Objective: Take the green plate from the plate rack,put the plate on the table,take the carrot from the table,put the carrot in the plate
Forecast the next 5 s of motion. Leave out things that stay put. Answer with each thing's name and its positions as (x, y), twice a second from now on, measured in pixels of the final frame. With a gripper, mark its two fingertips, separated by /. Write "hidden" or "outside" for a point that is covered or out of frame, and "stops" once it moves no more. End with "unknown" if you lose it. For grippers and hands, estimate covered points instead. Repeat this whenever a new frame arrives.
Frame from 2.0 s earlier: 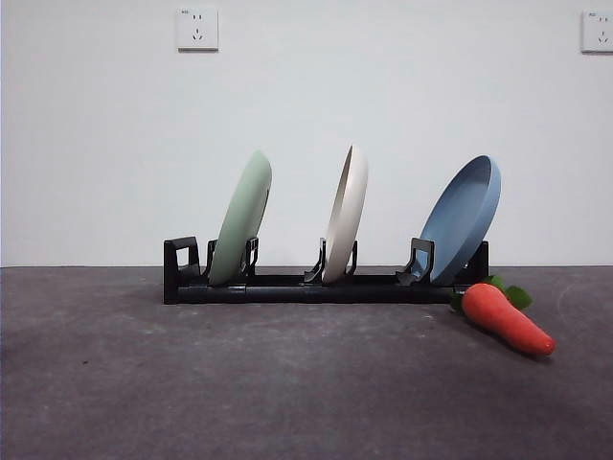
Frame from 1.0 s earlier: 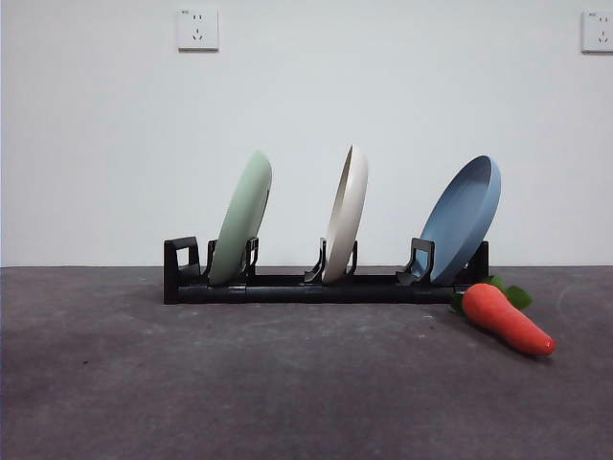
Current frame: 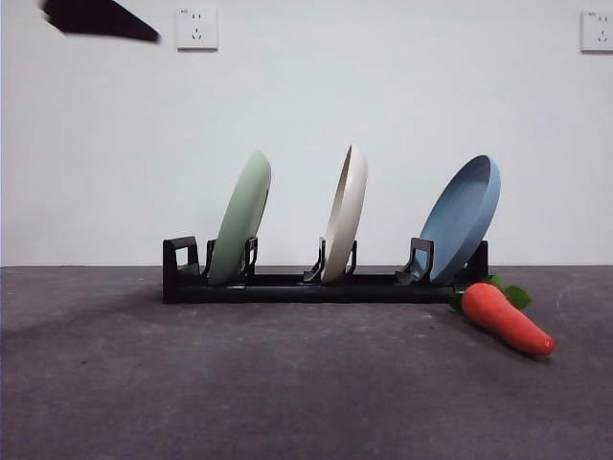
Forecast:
green plate: (241, 218) (241, 218) (241, 218) (243, 198) (249, 117) (266, 84) (278, 263) (297, 330) (301, 340) stops
left gripper: (159, 39)/(201, 0) (225, 171)/(280, 156) (243, 189)/(268, 184) (257, 162)/(265, 164) (257, 65)/(265, 67) (296, 45)/(299, 54) (312, 262)/(307, 277) (331, 353)/(327, 369) (348, 297)/(342, 309) outside outside
right gripper: outside outside outside outside outside outside outside outside outside (488, 214)/(574, 244) (455, 293)/(537, 298)

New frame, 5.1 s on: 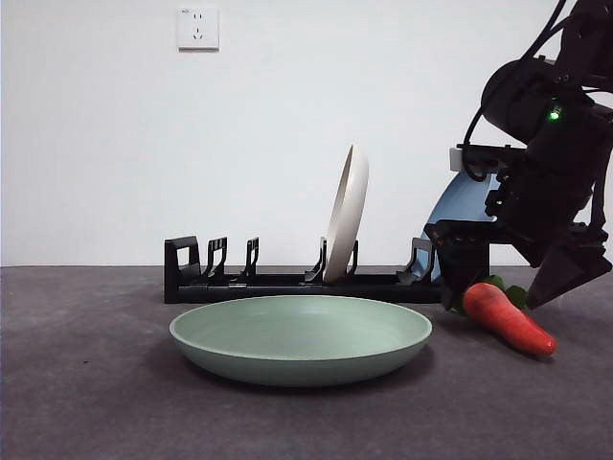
orange carrot with green leaves: (503, 316) (516, 317) (475, 233) (334, 309) (315, 328) stops
right gripper: (448, 310)/(530, 309) (470, 325)/(519, 312) (432, 234)/(477, 227) (287, 310)/(339, 299) (272, 314)/(336, 311) (349, 123)/(452, 165) outside outside outside outside outside

